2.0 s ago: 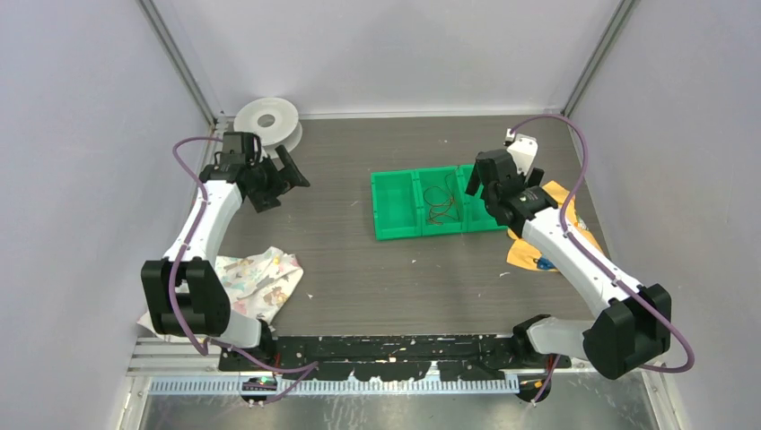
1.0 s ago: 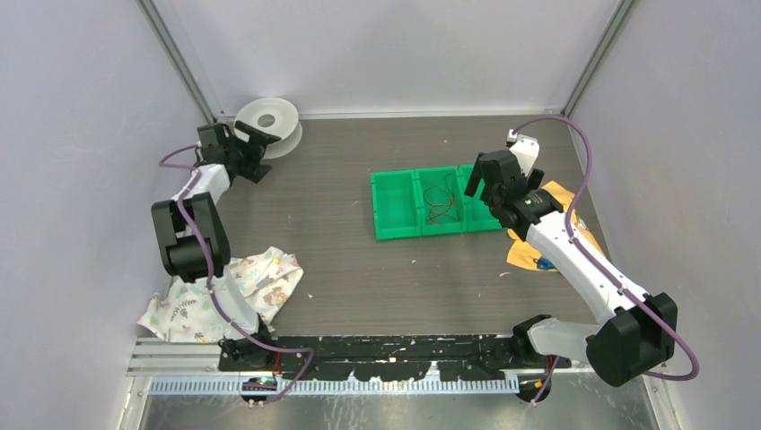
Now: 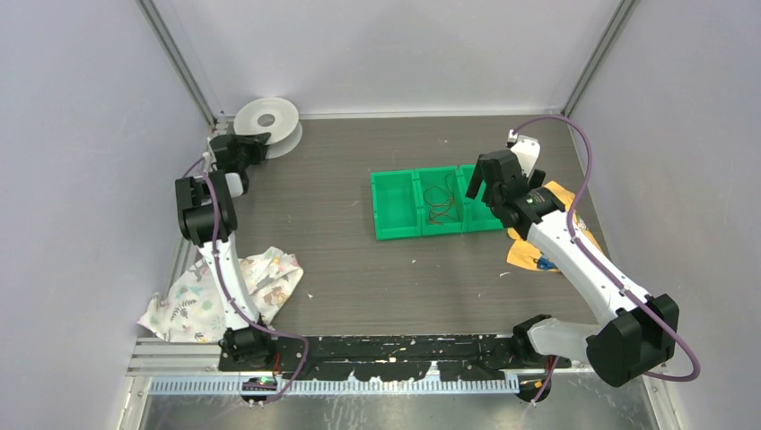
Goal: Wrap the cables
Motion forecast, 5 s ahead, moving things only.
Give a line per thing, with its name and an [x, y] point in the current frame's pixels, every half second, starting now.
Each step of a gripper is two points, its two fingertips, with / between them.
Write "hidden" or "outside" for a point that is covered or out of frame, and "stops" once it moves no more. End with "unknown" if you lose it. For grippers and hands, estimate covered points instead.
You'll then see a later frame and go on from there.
white spool: [268, 126] [268, 139] [329, 151] [326, 193] [334, 201] stops
thin red cable: [441, 205] [441, 205] [441, 205] [441, 205] [441, 205] [441, 205] [441, 205] hidden hidden hidden [446, 178]
robot's left gripper: [268, 139]/[267, 134] [268, 142]/[269, 141] [330, 164]/[332, 164] [333, 204]/[335, 204] [340, 213]/[341, 213] [336, 212]/[350, 215] [335, 194]/[351, 197] [323, 177]/[346, 179] [318, 179]/[343, 181] [319, 182]/[343, 184] [332, 165]/[361, 179]
robot's right gripper: [480, 187]/[517, 198] [479, 188]/[516, 199] [476, 192]/[512, 205] [474, 193]/[509, 206] [473, 193]/[508, 206] [471, 195]/[506, 208] [449, 203]/[475, 206] [437, 223]/[454, 216] [435, 224]/[445, 218] [441, 216]/[442, 216] [455, 137]/[456, 137]

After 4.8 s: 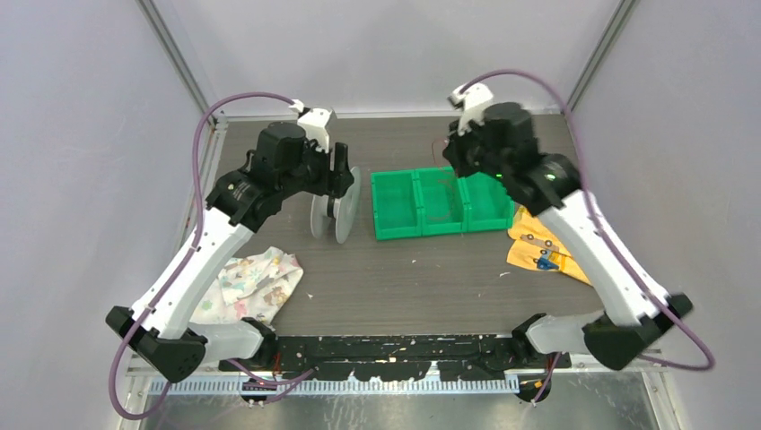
thin red cable: [447, 176] [444, 182] [427, 185] [421, 189] [418, 190] [418, 187] [425, 178] [419, 174] stops
robot's left gripper: [328, 171]/[353, 178] [356, 163]/[381, 180] [379, 170]/[399, 179] [401, 168]/[415, 167] [414, 167]/[414, 167] [413, 156]/[413, 156] [404, 125]/[404, 125] stops
robot's right gripper: [445, 154]/[446, 154] [443, 144]/[444, 144] [432, 154]/[432, 154] [430, 154]/[430, 154] [444, 151]/[445, 150] [449, 146]/[479, 147] [448, 188]/[477, 189] [438, 187]/[466, 189] [432, 180]/[459, 185] [436, 170]/[464, 175] [447, 189]/[473, 192]

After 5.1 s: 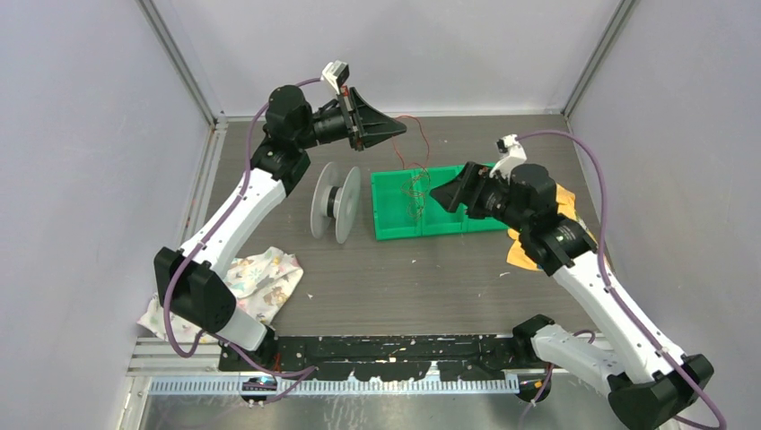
thin red cable: [415, 170] [413, 168] [415, 171] [431, 204] [417, 245] [418, 246] [409, 243] [408, 241] [407, 234] [391, 251] [395, 253]
robot's left gripper: [404, 127]/[404, 126] [404, 125]/[404, 125] [404, 128]/[404, 128] [417, 149]/[417, 149] [425, 201]/[437, 196] [371, 181]/[394, 189] [380, 228]/[399, 245] [398, 222]/[407, 230] [402, 203]/[403, 204] [398, 219]/[399, 219] [399, 226]/[400, 226]
robot's right gripper: [432, 192]/[456, 195] [416, 188]/[427, 190] [420, 188]/[420, 188] [444, 221]/[444, 221] [433, 249]/[433, 249] [423, 233]/[423, 233] [415, 207]/[415, 207] [414, 203]/[414, 203] [441, 214]/[461, 230] [439, 220]/[460, 229] [416, 216]/[431, 219]

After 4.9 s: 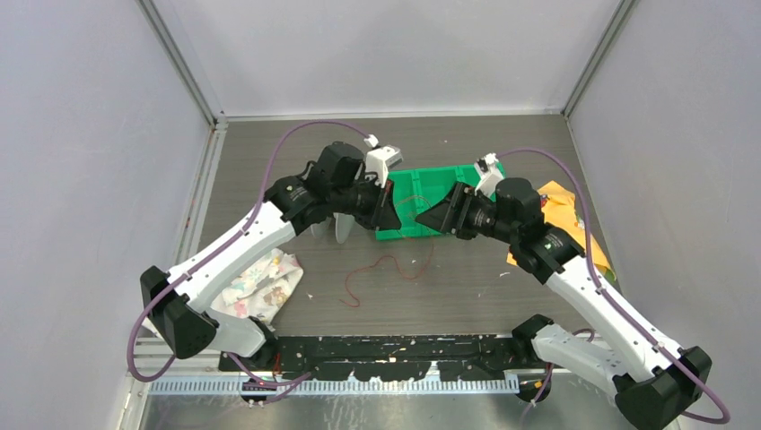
thin red cable: [395, 253] [395, 253] [393, 258] [389, 257] [377, 249] [361, 236] stops
robot's left gripper: [400, 224]/[400, 224] [388, 227]/[388, 227] [388, 234]/[389, 235] [374, 221]/[382, 227] [305, 200]/[327, 199] [297, 196]/[320, 193] [302, 196]/[325, 192] [308, 191]/[328, 187] [310, 190]/[326, 188] [315, 192]/[325, 191] [321, 194]/[322, 194]
robot's right gripper: [418, 218]/[433, 222] [423, 214]/[441, 203] [406, 212]/[414, 206] [418, 198]/[418, 198] [383, 195]/[384, 195] [359, 174]/[360, 174] [355, 175]/[356, 175] [354, 177]/[355, 177] [353, 179]/[353, 179] [352, 179]/[352, 179] [341, 179]/[362, 180]

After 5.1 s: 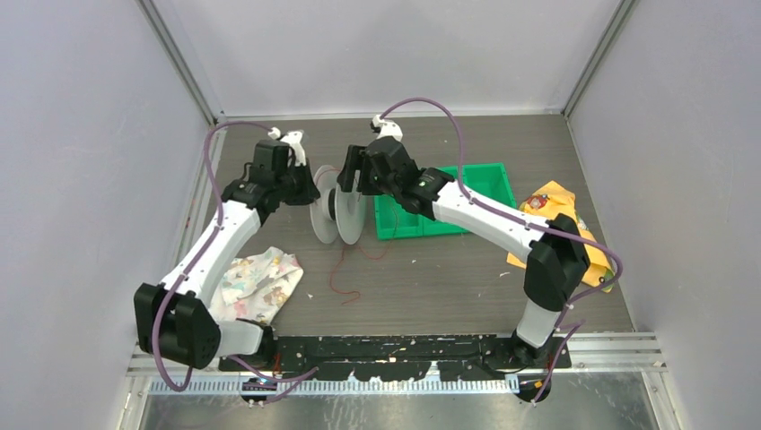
white spool: [337, 205] [312, 160] [308, 167] [307, 173] [326, 210] [330, 190] [341, 146] [308, 133] [283, 152] [291, 175] [317, 196]
thin red cable: [356, 235] [337, 212] [333, 211] [338, 210] [371, 141] [373, 156] [361, 181] [342, 200] [333, 223] [335, 235] [346, 231]
robot's left gripper: [317, 193]/[318, 193] [285, 151]/[287, 152] [280, 155]/[282, 155] [280, 160]/[281, 160] [301, 191]/[302, 192] [301, 176]/[302, 176] [302, 137]/[303, 137] [272, 127]/[273, 126] [252, 153]/[253, 153] [253, 149]/[255, 148] [311, 173]/[312, 173]
robot's right gripper: [340, 178]/[367, 179] [372, 195]/[398, 188] [352, 229]/[372, 219] [362, 199]/[363, 199] [412, 110]/[412, 110] [403, 177]/[404, 177] [394, 205]/[394, 205] [376, 237]/[376, 237] [342, 231]/[342, 231] [350, 256]/[350, 256] [348, 218]/[348, 218]

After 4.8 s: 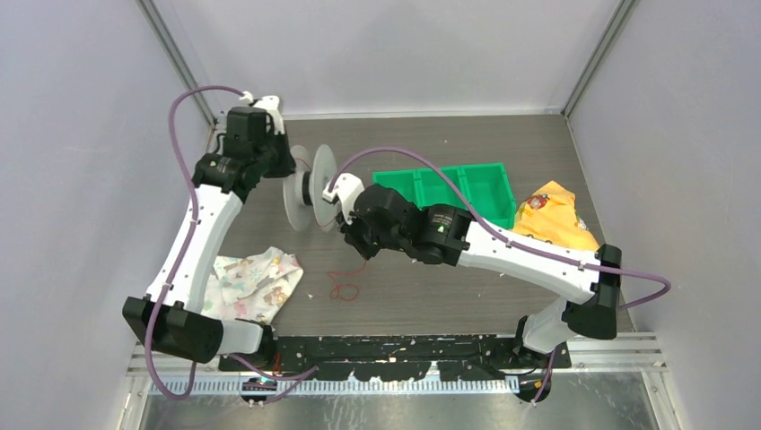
white spool: [310, 188] [330, 212] [342, 217] [343, 203] [339, 189] [335, 177] [335, 175] [333, 170] [313, 146] [312, 163] [328, 187]
thin red cable: [340, 239] [359, 216] [382, 222] [384, 212] [374, 201] [364, 192] [364, 198] [361, 202] [350, 212] [339, 213] [346, 187]
robot's left gripper: [292, 163]/[294, 163] [323, 185]/[324, 186] [331, 187]/[332, 187] [329, 173]/[330, 174] [318, 160]/[319, 160] [308, 148]/[310, 148] [308, 144]/[309, 144] [308, 143]/[309, 144] [283, 127]/[284, 127] [279, 142]/[281, 142] [317, 156]/[318, 157]
robot's right gripper: [348, 238]/[348, 238] [363, 186]/[364, 185] [393, 185]/[396, 184] [374, 201]/[393, 193] [377, 200]/[405, 194] [393, 216]/[421, 209] [374, 221]/[398, 213] [364, 212]/[368, 211] [355, 251]/[355, 250] [337, 251]/[338, 250] [357, 193]/[357, 193]

